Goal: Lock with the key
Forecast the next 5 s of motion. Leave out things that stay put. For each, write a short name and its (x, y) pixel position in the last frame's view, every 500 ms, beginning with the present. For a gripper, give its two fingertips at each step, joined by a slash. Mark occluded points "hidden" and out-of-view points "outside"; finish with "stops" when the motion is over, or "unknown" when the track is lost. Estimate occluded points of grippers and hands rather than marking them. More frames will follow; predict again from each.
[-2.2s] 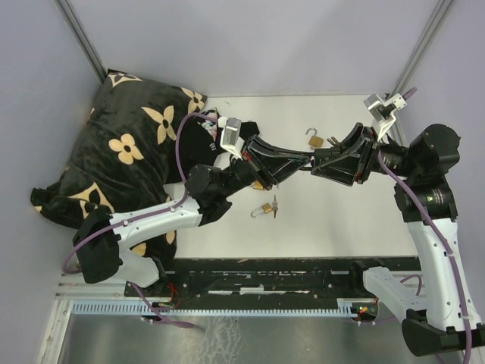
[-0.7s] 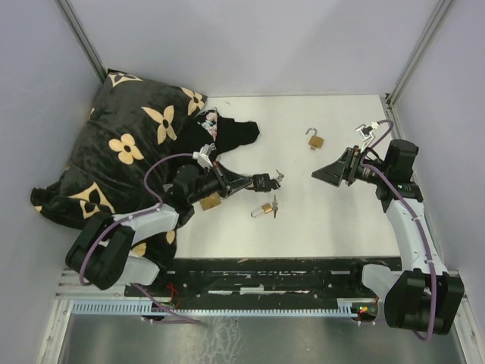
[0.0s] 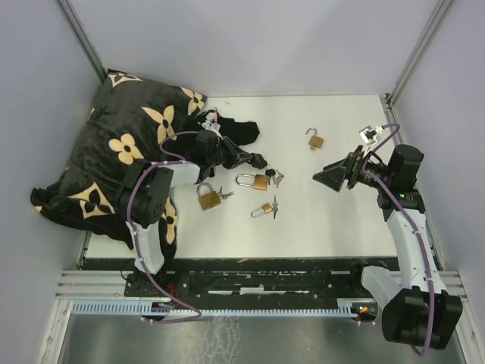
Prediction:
robot's left gripper: (251, 157)/(252, 156) (224, 150)/(235, 146) (196, 146)/(215, 145) (208, 163)/(223, 166) (205, 174)/(219, 177) (202, 174)/(217, 176) (202, 177)/(217, 178) (216, 183)/(229, 180) (236, 159)/(246, 156) (240, 165)/(248, 163) (241, 166)/(249, 163)
robot's right gripper: (314, 175)/(324, 168) (315, 174)/(325, 167) (321, 170)/(335, 164) (323, 145)/(339, 147) (309, 129)/(331, 130) (310, 138)/(333, 138) (296, 141)/(315, 138) (270, 149)/(279, 152) (263, 147)/(270, 152) (260, 156)/(264, 160) (260, 160)/(261, 161)

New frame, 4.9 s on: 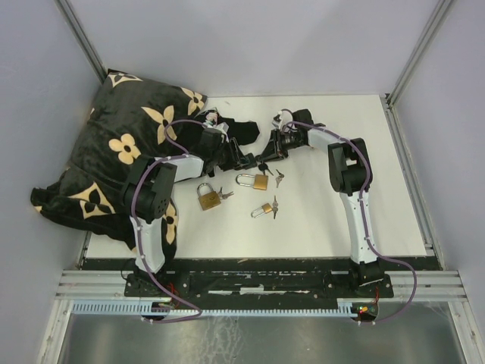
black padlock: (245, 162) (249, 159) (253, 157) (255, 161) (255, 160) (257, 158) (256, 154) (253, 149) stops
bunch of black-headed keys: (264, 165) (266, 160) (267, 156) (266, 153) (265, 151) (265, 146) (269, 144) (275, 143) (279, 144) (280, 146) (281, 149)
robot's left gripper: (241, 166)/(249, 163) (238, 164)/(249, 160) (237, 148)/(247, 154) (249, 147)/(254, 158) (259, 154)/(259, 163) (260, 155)/(260, 159) (260, 155)/(259, 158) (255, 155)/(255, 157) (253, 139)/(256, 138) (253, 147)/(260, 144) (233, 124)/(248, 123)
robot's right gripper: (260, 160)/(261, 161) (261, 159)/(261, 159) (267, 150)/(267, 150) (265, 151)/(265, 151) (264, 149)/(264, 149) (263, 147)/(263, 147) (266, 139)/(266, 139) (280, 124)/(280, 124) (279, 142)/(279, 142) (275, 147)/(283, 147) (302, 129)/(315, 126)

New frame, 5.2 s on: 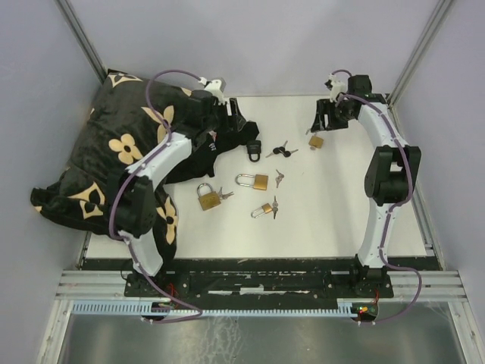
small brass padlock with key: (314, 140) (314, 140) (314, 140) (314, 140) (314, 140) (315, 139) (317, 139) (318, 144) (317, 156) (310, 167) (303, 171)
robot's left gripper: (227, 121)/(244, 121) (207, 142)/(227, 143) (193, 161)/(214, 161) (189, 165)/(209, 165) (188, 166)/(209, 165) (190, 165)/(210, 164) (193, 165)/(211, 164) (197, 164)/(213, 164) (228, 176)/(239, 175) (254, 186)/(265, 185) (278, 177)/(286, 176)
robot's right gripper: (312, 131)/(327, 129) (315, 138)/(330, 144) (311, 137)/(328, 140) (312, 139)/(329, 140) (312, 141)/(328, 142) (312, 140)/(327, 143) (315, 141)/(329, 142) (317, 143)/(329, 143) (315, 155)/(327, 155) (307, 170)/(317, 169) (303, 174)/(311, 170)

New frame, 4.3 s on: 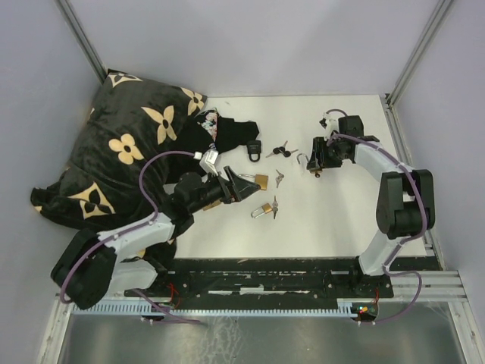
small brass padlock with key: (311, 165) (305, 170) (298, 174) (286, 194) (278, 210) (277, 215) (277, 215) (274, 212) (275, 201) (272, 190) (269, 176)
robot's left gripper: (248, 187)/(259, 186) (271, 178)/(279, 177) (271, 173)/(281, 182) (254, 172)/(262, 200) (265, 192)/(268, 218) (268, 198)/(270, 218) (271, 208)/(271, 213) (271, 213)/(271, 214) (267, 201)/(267, 202) (264, 191)/(264, 192) (258, 177)/(259, 177)
robot's right gripper: (310, 167)/(320, 166) (304, 173)/(313, 170) (298, 178)/(306, 173) (286, 200)/(290, 192) (279, 215)/(281, 208) (278, 218)/(279, 210) (278, 220)/(279, 212) (280, 217)/(281, 208) (284, 197)/(287, 183) (290, 199)/(292, 175) (297, 197)/(291, 166)

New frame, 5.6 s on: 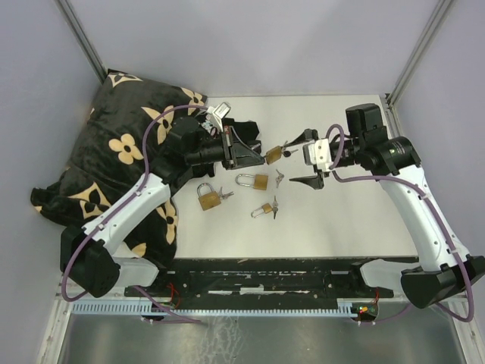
small brass padlock with key: (271, 156) (273, 169) (274, 176) (279, 177) (283, 180) (286, 193) (285, 194) (285, 194) (286, 195) (287, 197) (287, 198)
robot's left gripper: (264, 161)/(264, 160) (267, 172)/(267, 172) (266, 179)/(266, 179) (266, 182)/(267, 182) (234, 181)/(242, 197) (253, 171)/(262, 207) (270, 176)/(274, 198) (276, 189)/(276, 191) (279, 197)/(279, 198) (281, 199)/(282, 199) (281, 200)/(282, 200)
robot's right gripper: (290, 178)/(285, 147) (281, 177)/(276, 147) (277, 183)/(272, 163) (273, 181)/(271, 177) (288, 186)/(287, 181) (290, 201)/(289, 196) (289, 202)/(288, 197) (289, 200)/(288, 196) (290, 199)/(289, 195) (291, 200)/(289, 195) (291, 203)/(289, 198)

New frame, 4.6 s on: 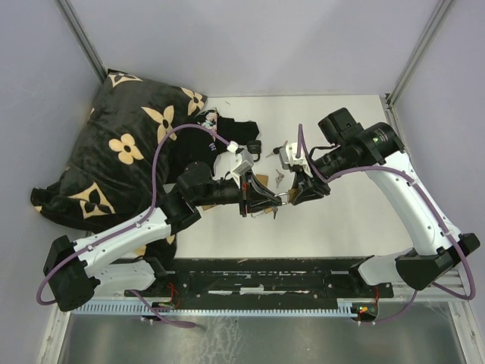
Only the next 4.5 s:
small brass padlock with key: (288, 197) (287, 199) (287, 200) (286, 203) (289, 202) (291, 202) (294, 205) (295, 207) (290, 203) (289, 197)
robot's left gripper: (282, 200)/(282, 200) (281, 200)/(281, 201) (283, 201)/(283, 201) (283, 205)/(283, 206) (288, 201)/(288, 201) (290, 203)/(290, 204) (293, 207)/(293, 207) (293, 213)/(294, 214) (284, 210)/(284, 210) (285, 203)/(285, 203)
robot's right gripper: (291, 201)/(290, 197) (290, 204)/(289, 200) (289, 205)/(288, 201) (287, 209)/(286, 206) (289, 206)/(289, 203) (290, 206)/(290, 203) (291, 209)/(291, 206) (292, 210)/(291, 208) (288, 206)/(287, 203) (287, 199)/(287, 196)

